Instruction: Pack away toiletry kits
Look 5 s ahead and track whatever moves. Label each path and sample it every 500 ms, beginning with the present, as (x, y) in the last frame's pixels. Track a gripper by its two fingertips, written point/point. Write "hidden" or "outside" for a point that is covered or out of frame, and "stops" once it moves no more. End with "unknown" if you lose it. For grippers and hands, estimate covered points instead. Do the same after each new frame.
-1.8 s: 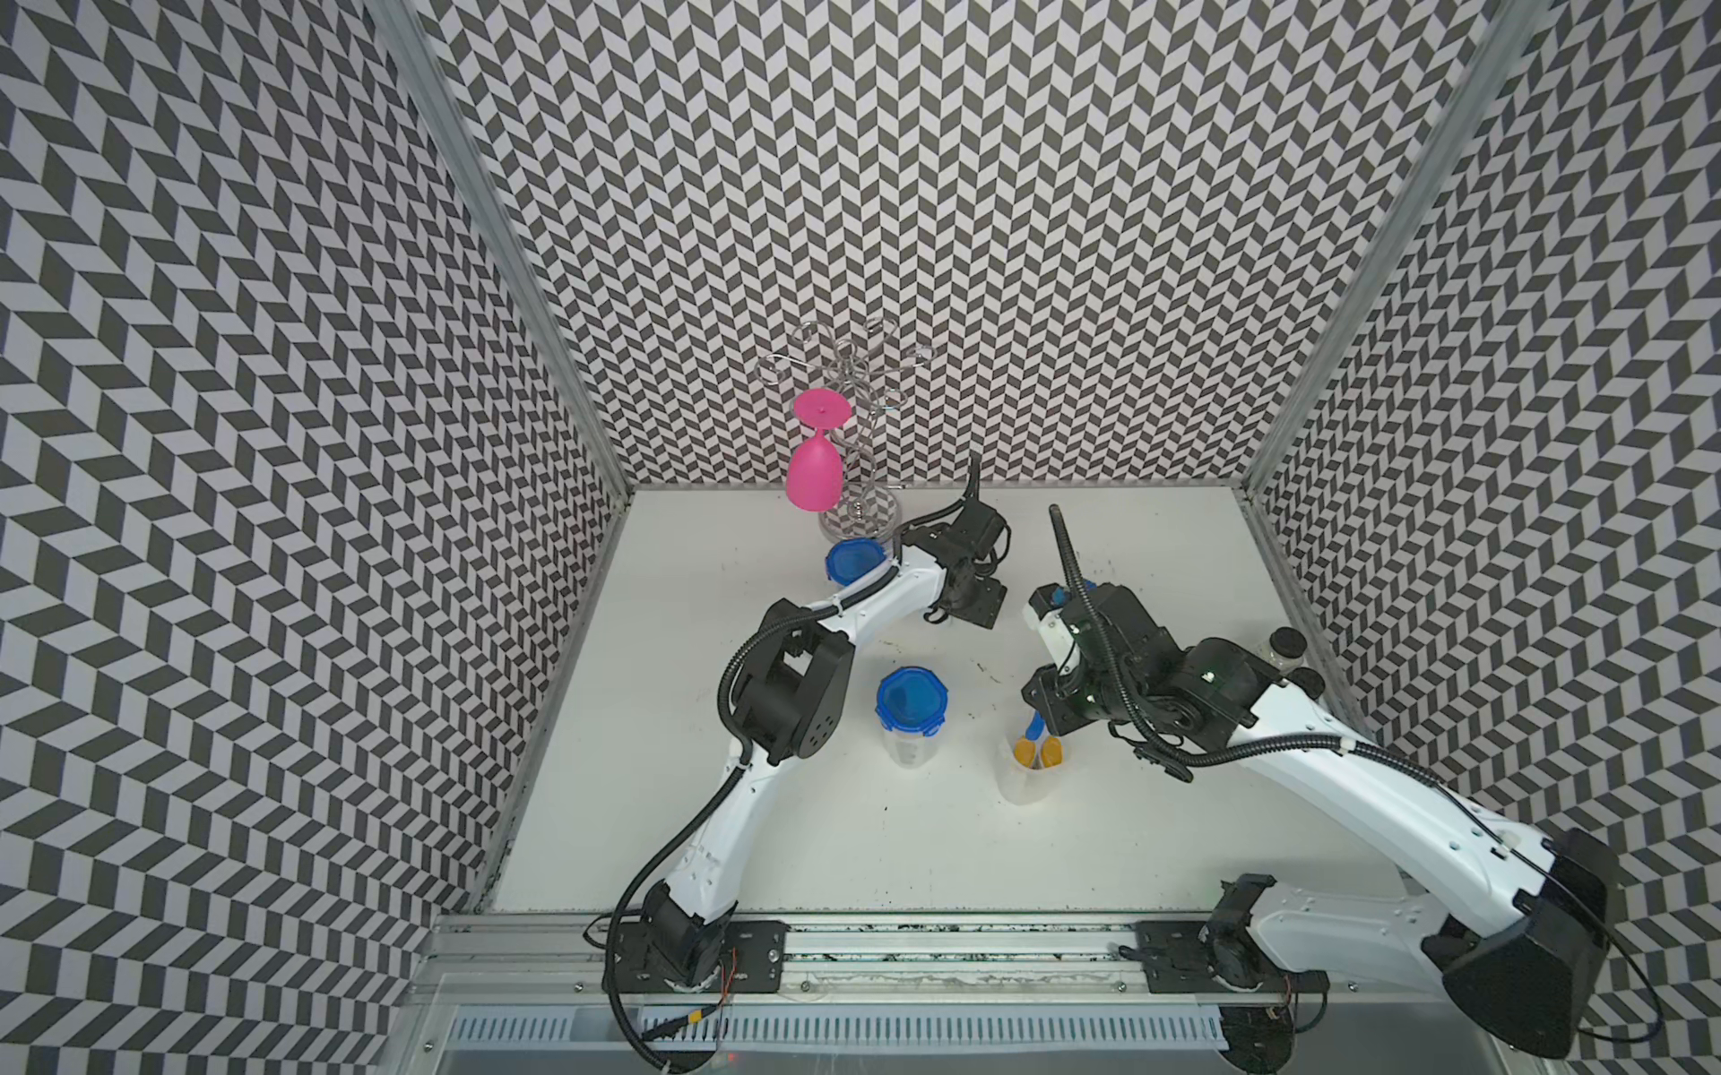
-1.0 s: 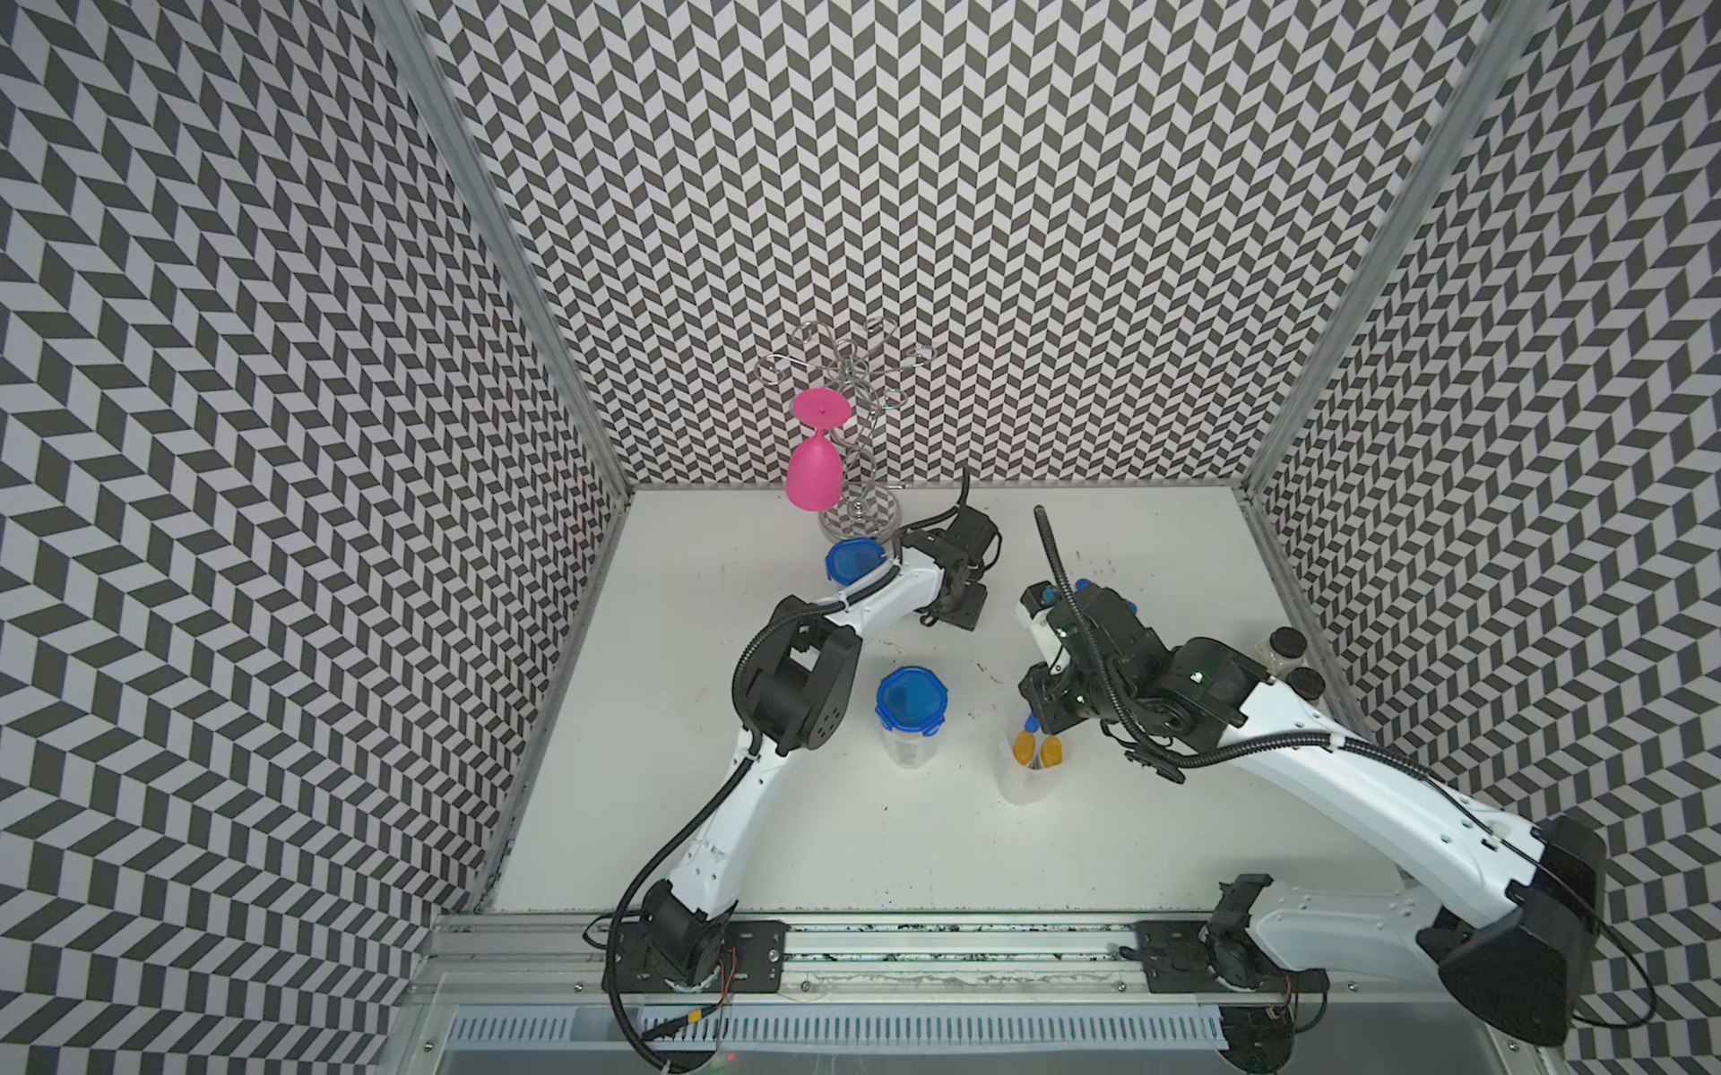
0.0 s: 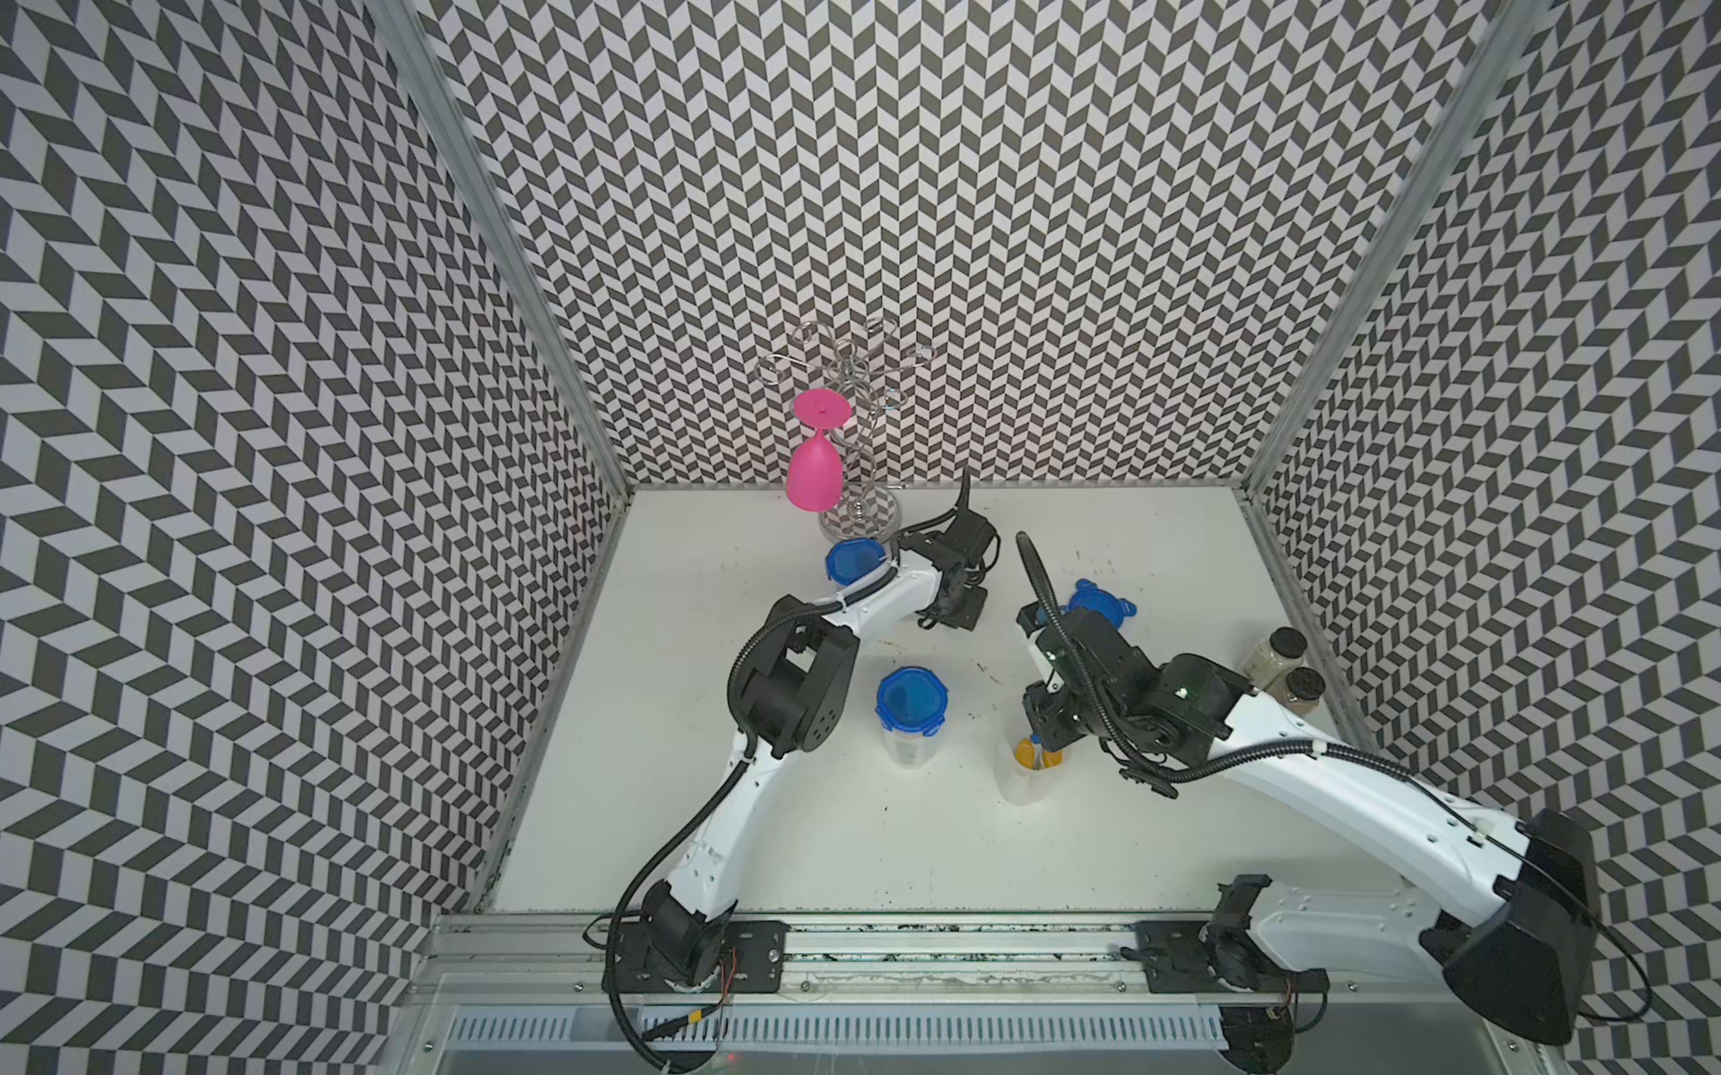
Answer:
white travel toothbrush: hidden (971, 572) (993, 633) (1019, 658) (1027, 706) (1042, 730) (1042, 739) stops
left gripper: (955, 623)/(968, 629) (960, 591)/(965, 597) (978, 647)/(985, 652) (1006, 669)/(1014, 677) (978, 644)/(953, 675) (976, 626)/(947, 660) (977, 619)/(950, 654) (978, 614)/(951, 649) (981, 607)/(955, 642) (990, 597)/(960, 632) (990, 580)/(963, 618)
right gripper: (1030, 726)/(1049, 742) (1019, 664)/(1043, 709) (994, 641)/(1011, 667) (1016, 650)/(1022, 664) (1027, 681)/(1034, 694) (1044, 701)/(1052, 715) (1042, 704)/(1052, 720) (1030, 713)/(1045, 735) (1025, 648)/(1046, 693) (1078, 572)/(1086, 610) (1065, 548)/(1068, 583)

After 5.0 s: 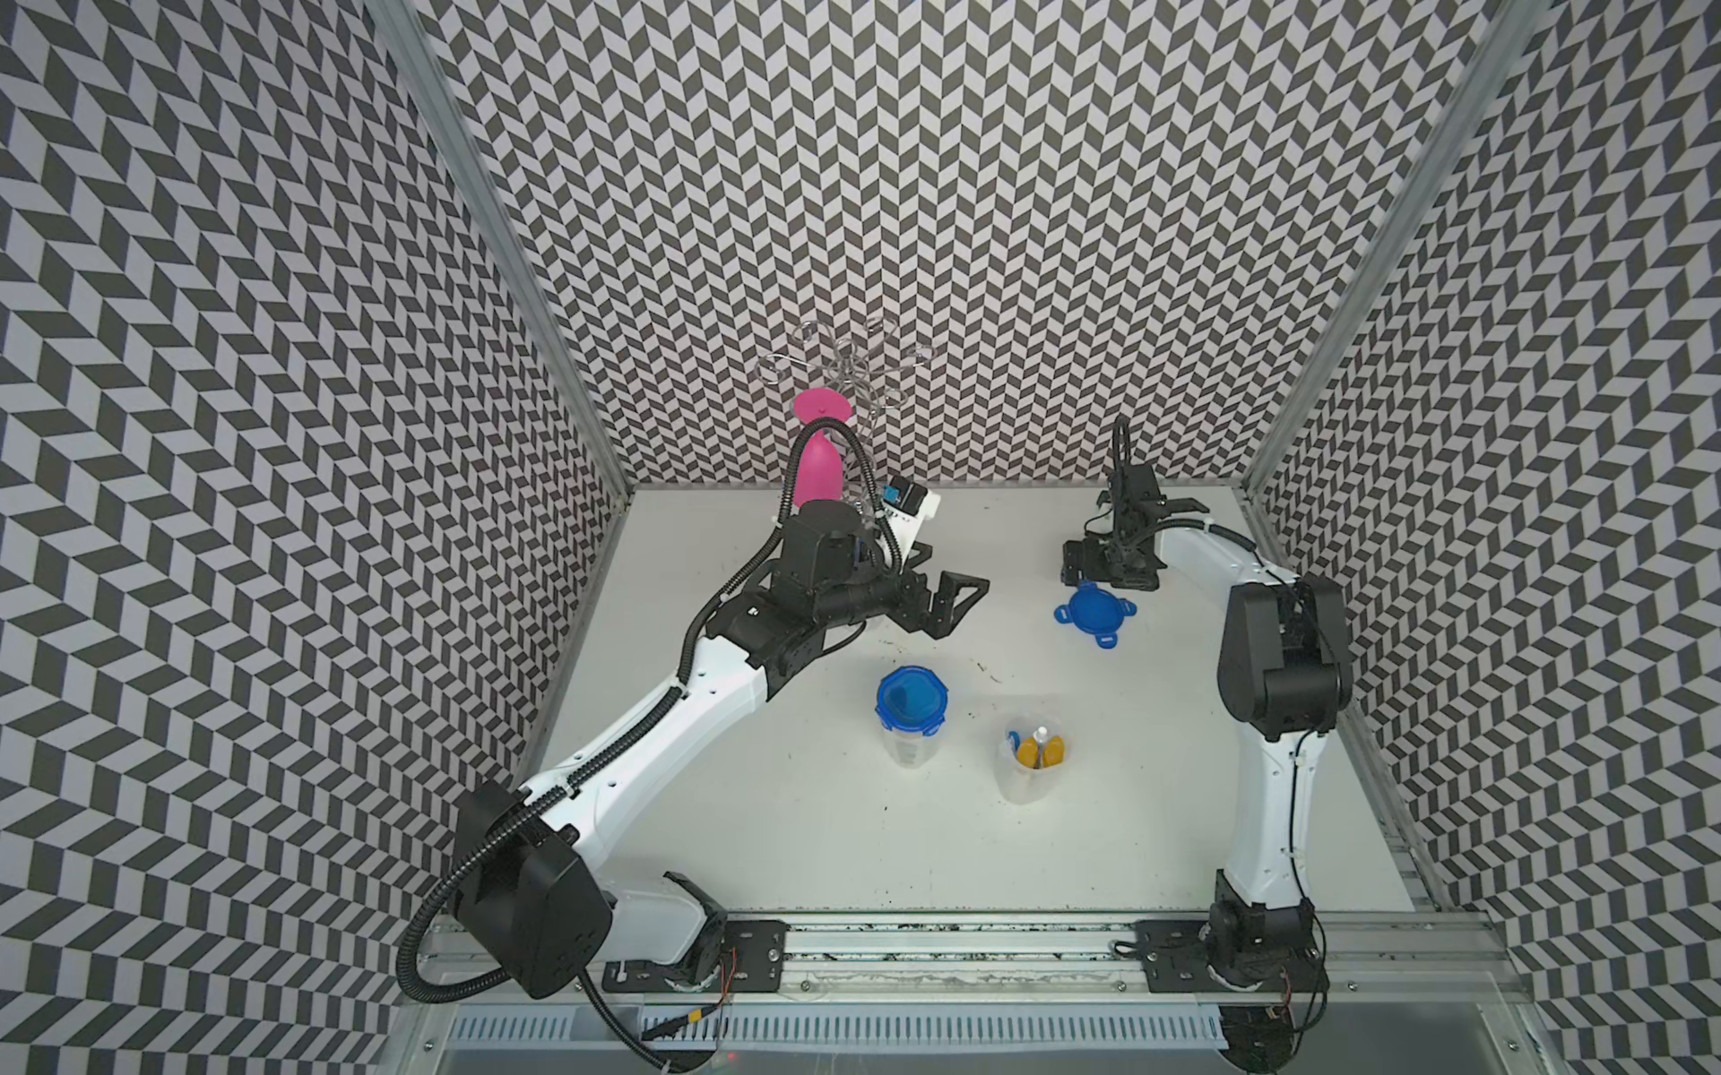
blue clip-on lid: (1094, 613) (1094, 613) (1100, 638) (1092, 667) (1085, 686) (1087, 701) (1089, 706) (1089, 704) (1076, 642) (1045, 664) (1038, 717)
left gripper: (990, 580)/(963, 618) (990, 575)/(963, 613) (990, 583)/(960, 620) (985, 596)/(955, 631) (974, 592)/(947, 627) (971, 593)/(941, 628) (967, 588)/(938, 623) (956, 577)/(927, 612) (943, 576)/(916, 611) (938, 584)/(911, 620) (935, 592)/(906, 629)
right gripper: (1065, 548)/(1068, 583) (1055, 568)/(1063, 603) (1064, 602)/(1077, 627) (1060, 635)/(1073, 659) (1050, 654)/(1063, 678) (1051, 671)/(1065, 694) (1052, 680)/(1066, 701) (1054, 680)/(1067, 699) (1066, 635)/(1074, 656) (1037, 667)/(1048, 685) (1032, 723)/(1046, 741)

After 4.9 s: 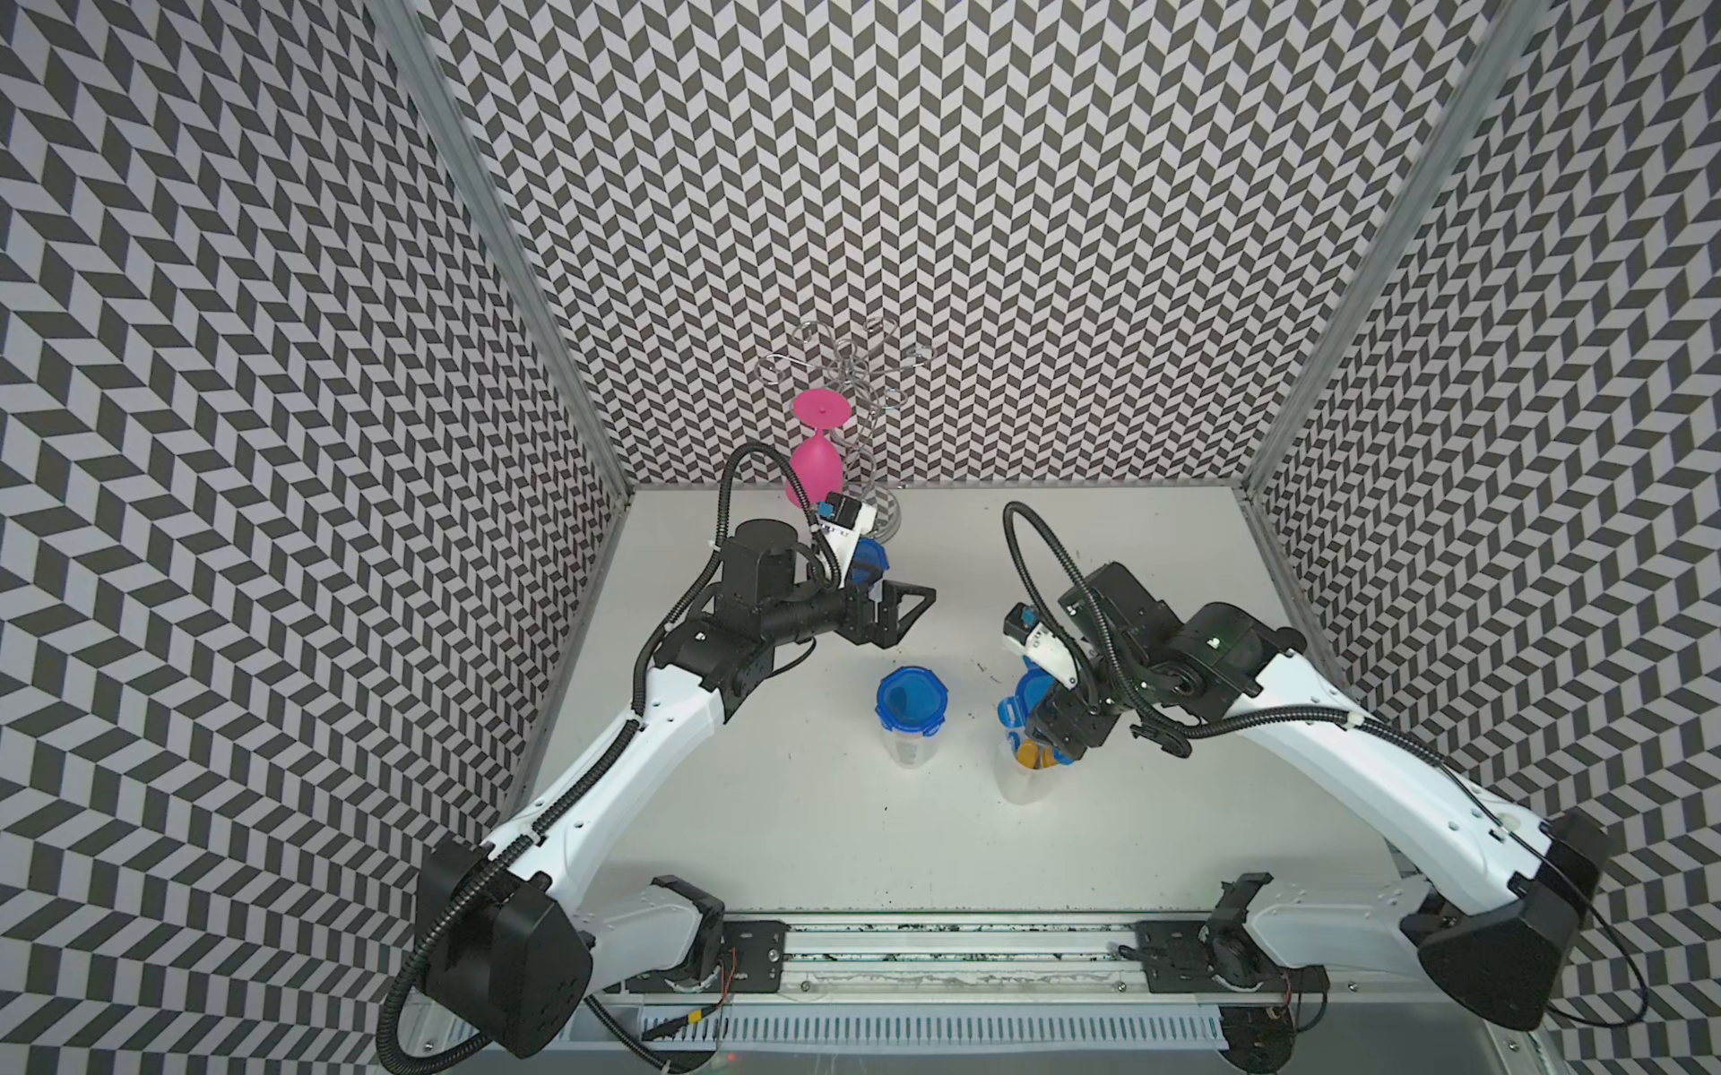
left gripper: (936, 591)/(906, 629) (934, 593)/(904, 629) (932, 594)/(903, 629) (930, 594)/(902, 630) (928, 594)/(901, 631) (944, 613)/(917, 646) (987, 678)/(962, 708) (1025, 727)/(1001, 761) stops
right gripper: (1033, 720)/(1046, 739) (1027, 738)/(1042, 756) (1022, 743)/(1040, 763) (1019, 740)/(1038, 762) (1015, 737)/(1036, 761) (1046, 672)/(1058, 701) (1074, 627)/(1073, 662) (1064, 646)/(1062, 680) stops

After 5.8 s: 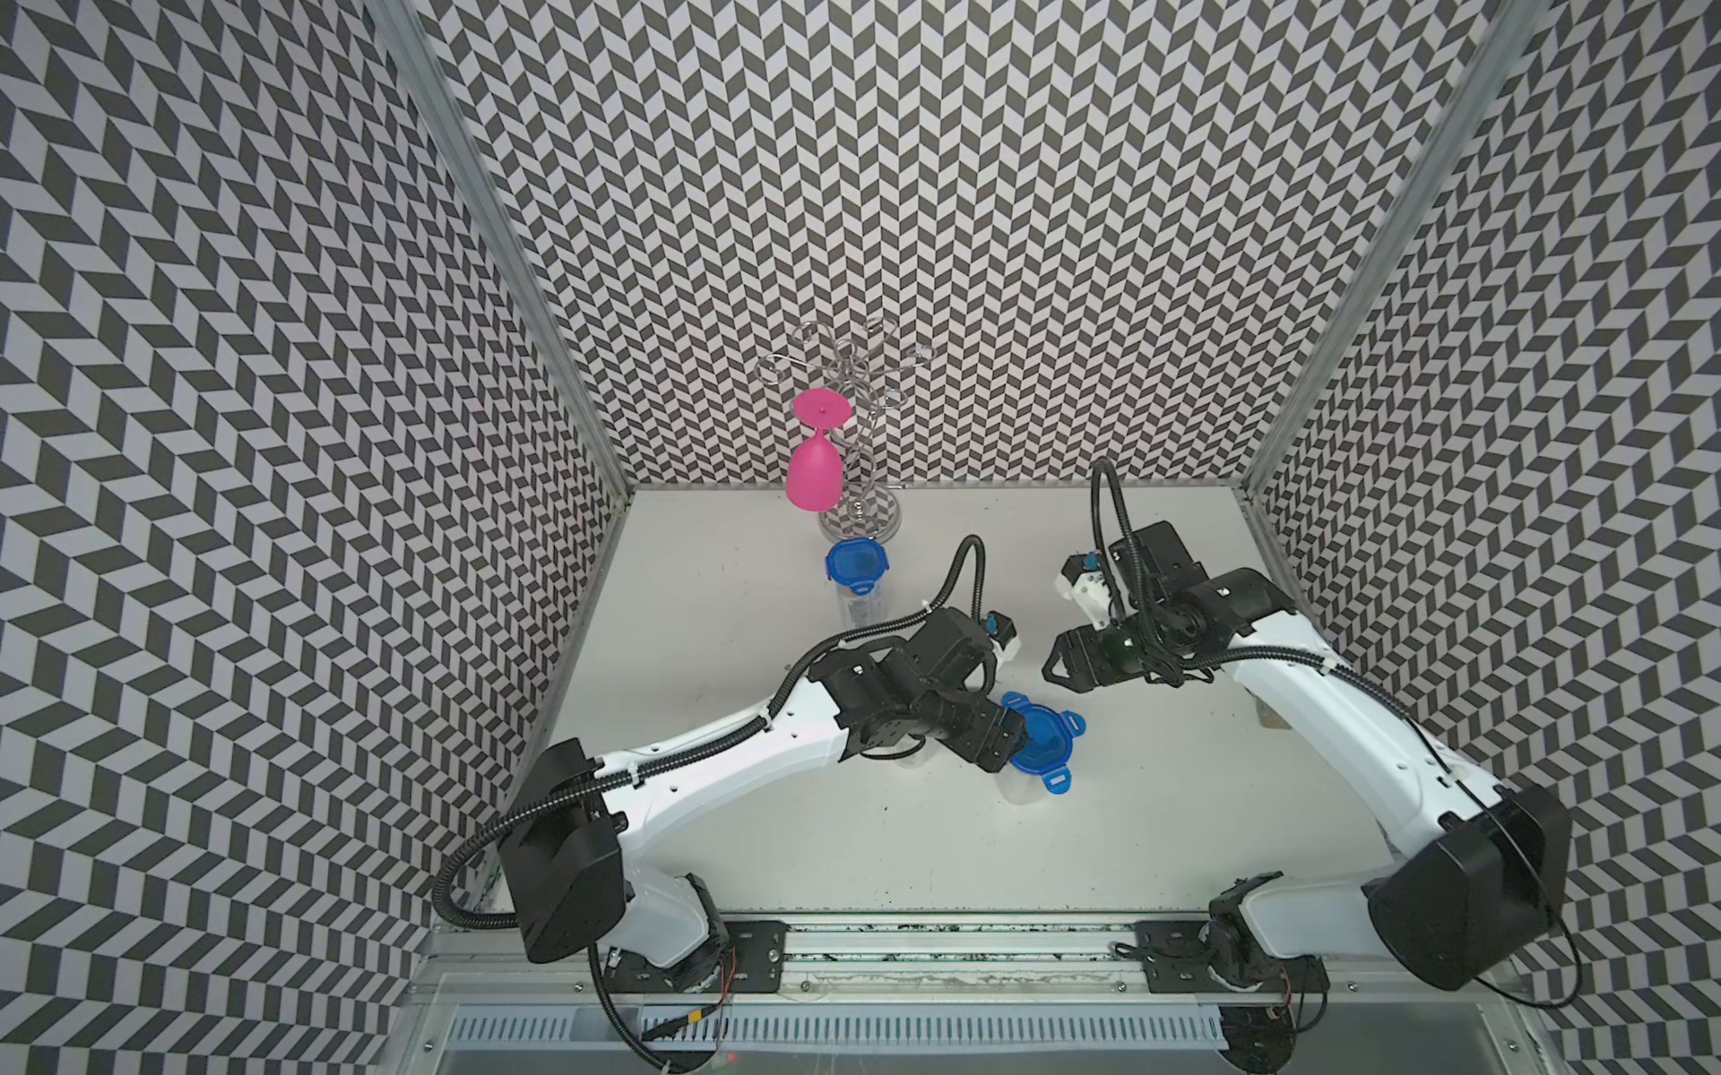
right gripper: (1054, 645)/(1049, 680) (1059, 665)/(1055, 699) (1064, 684)/(1061, 719) (1061, 692)/(1060, 728) (1057, 696)/(1057, 734) (1054, 698)/(1052, 735) (1047, 705)/(1044, 743) (1043, 712)/(1040, 749) (1052, 696)/(1051, 732) (1057, 681)/(1057, 716) (1051, 679)/(1051, 714)

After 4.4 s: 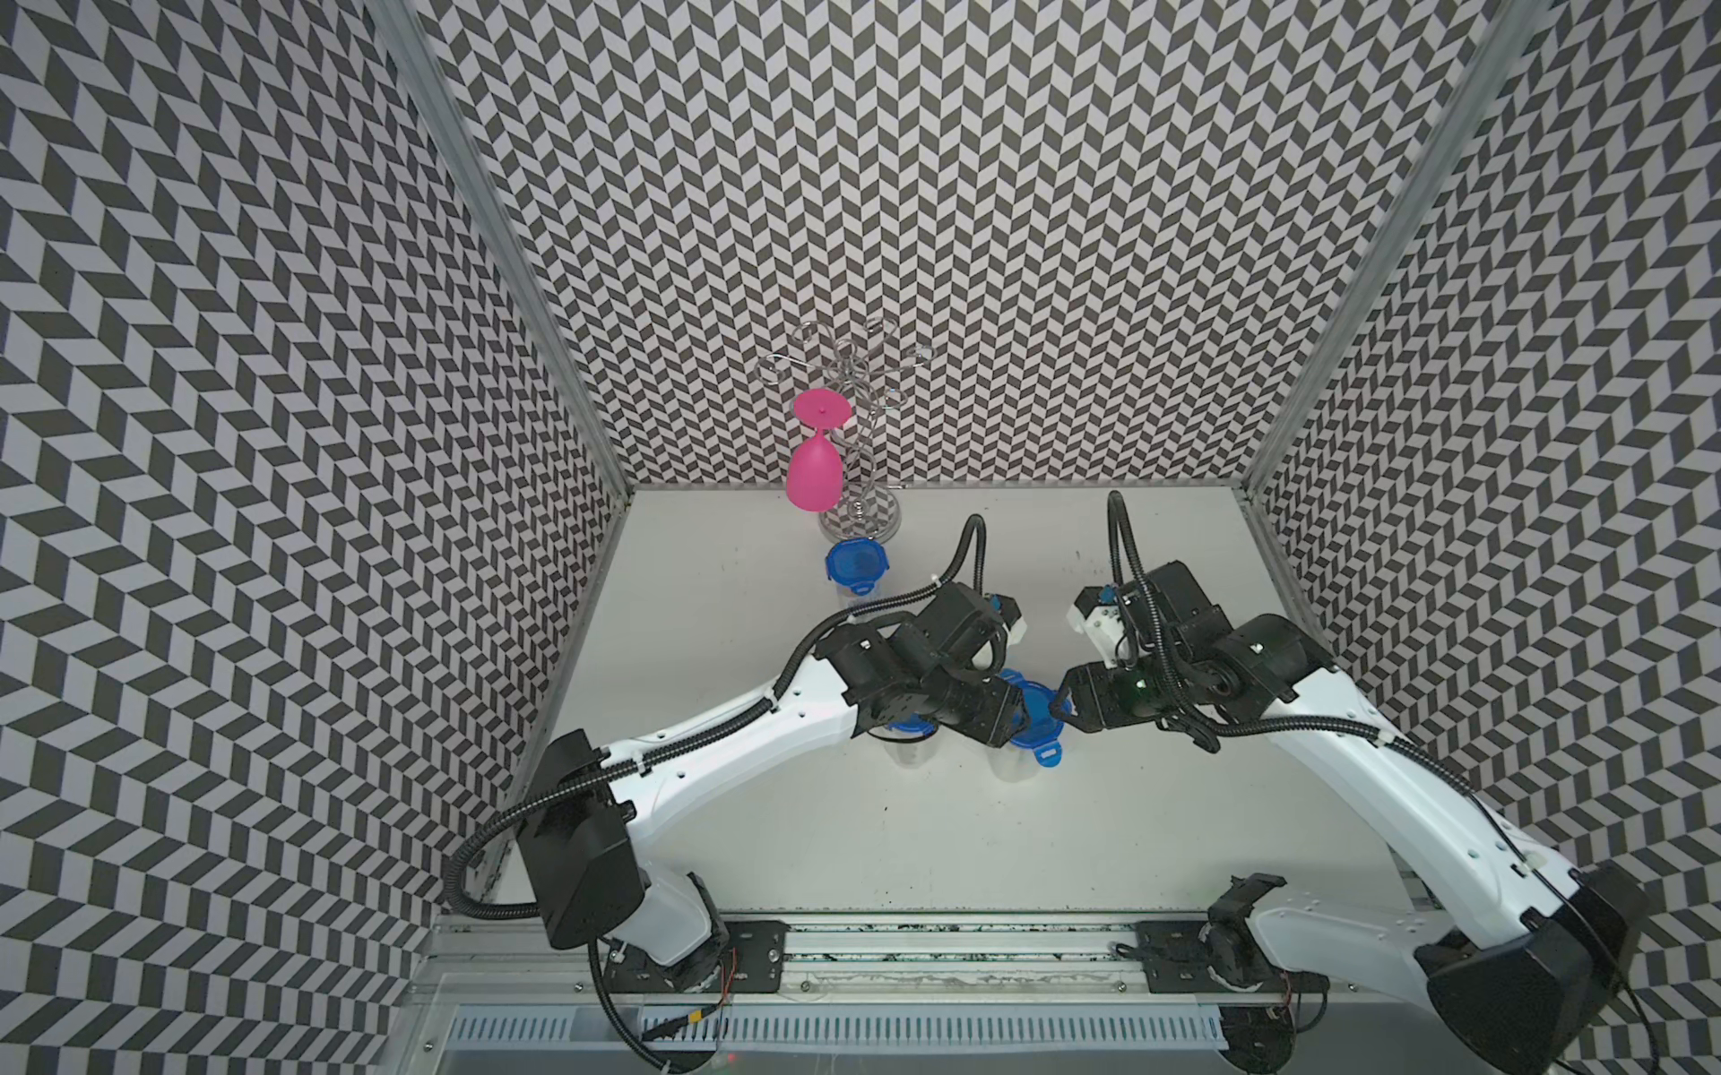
left gripper: (1027, 707)/(1006, 744) (1021, 706)/(1002, 747) (1017, 727)/(1000, 767) (1019, 732)/(1000, 769) (1019, 727)/(998, 762) (1022, 729)/(1001, 764) (1025, 734)/(1005, 769) (1021, 707)/(998, 739) (1038, 641)/(1019, 666) (1038, 668)/(1016, 689) (1038, 672)/(1014, 693)
right gripper: (1059, 683)/(1059, 718) (1051, 678)/(1051, 713) (1049, 683)/(1049, 718) (1041, 682)/(1038, 716) (1042, 681)/(1037, 713) (1042, 684)/(1036, 716) (1047, 681)/(1039, 713) (1054, 675)/(1045, 705) (1064, 720)/(1051, 749) stops

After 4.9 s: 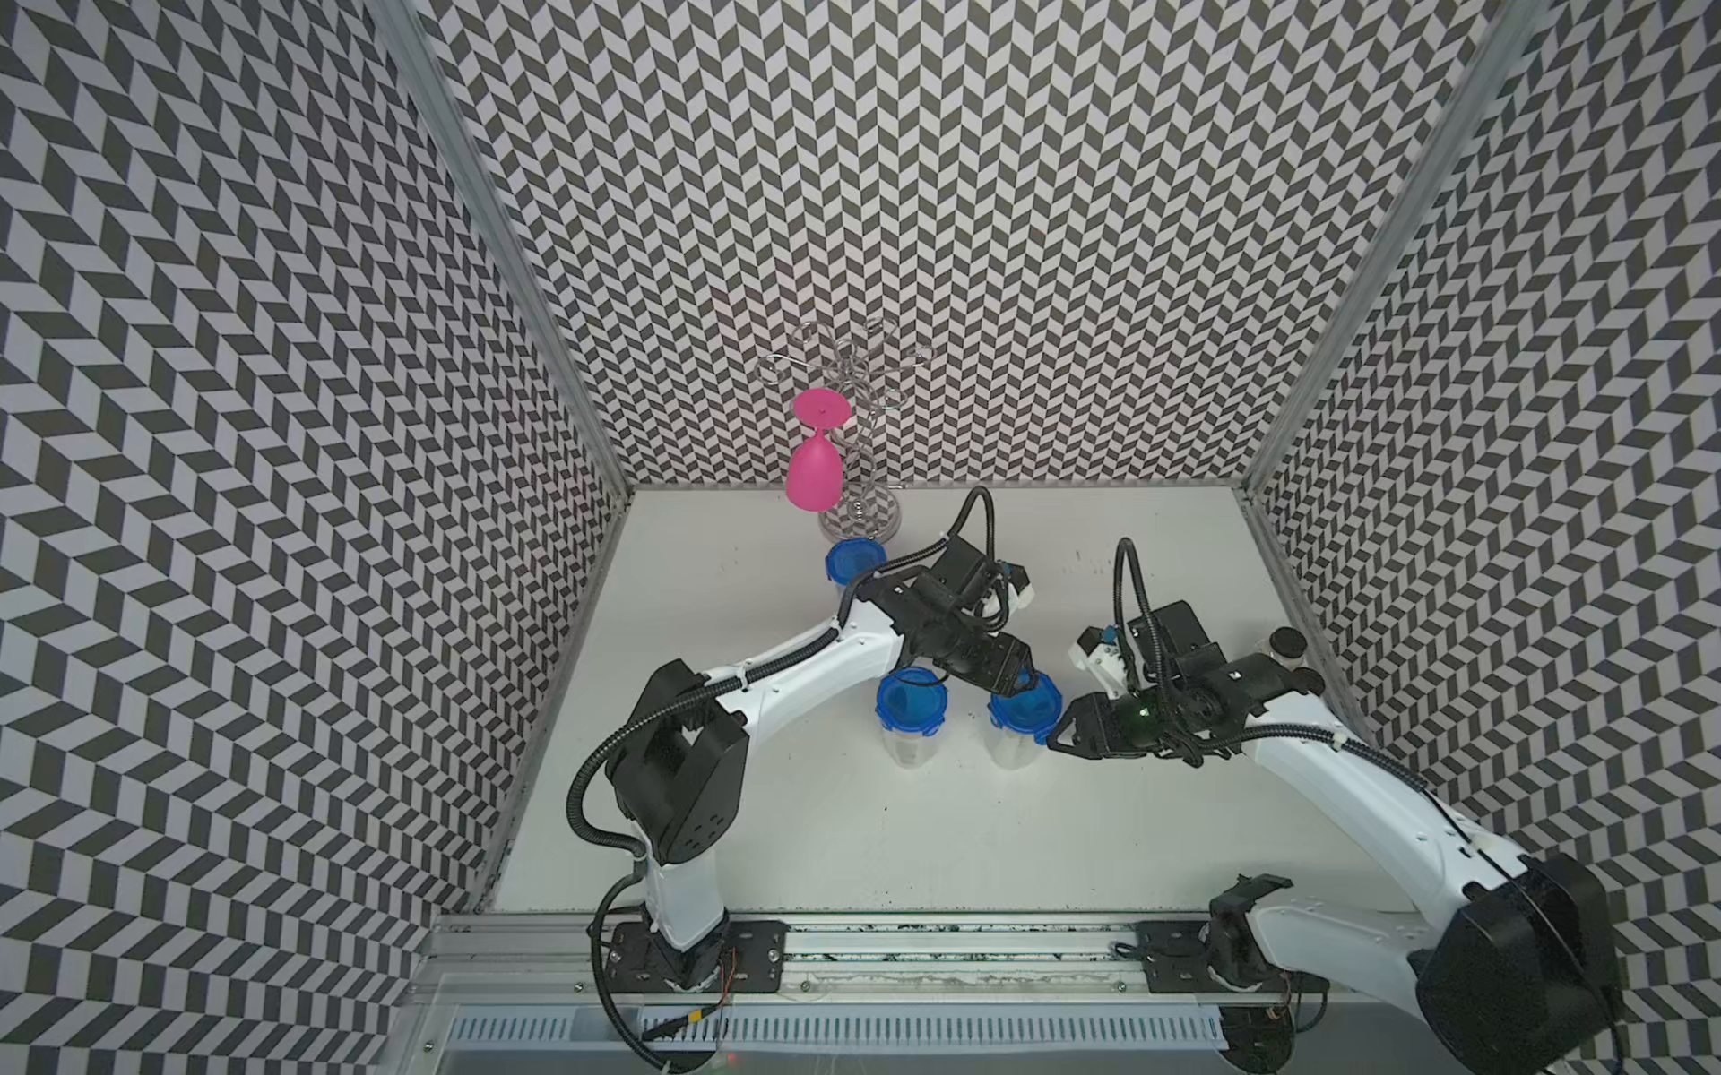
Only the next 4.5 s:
left gripper: (1038, 672)/(1014, 693) (1038, 672)/(1014, 693) (1039, 673)/(1015, 694) (1042, 675)/(1018, 697) (1045, 677)/(1021, 700) (1041, 661)/(1017, 687) (923, 616)/(915, 653) (755, 582)/(770, 630) (697, 635)/(719, 671) (726, 619)/(749, 668)
right gripper: (1059, 718)/(1049, 747) (1062, 715)/(1049, 744) (1065, 711)/(1053, 743) (1071, 709)/(1060, 741) (1072, 707)/(1062, 738) (1073, 700)/(1064, 728) (1096, 647)/(1090, 687) (1126, 580)/(1122, 638) (1126, 583)/(1115, 632) (1138, 602)/(1125, 655)

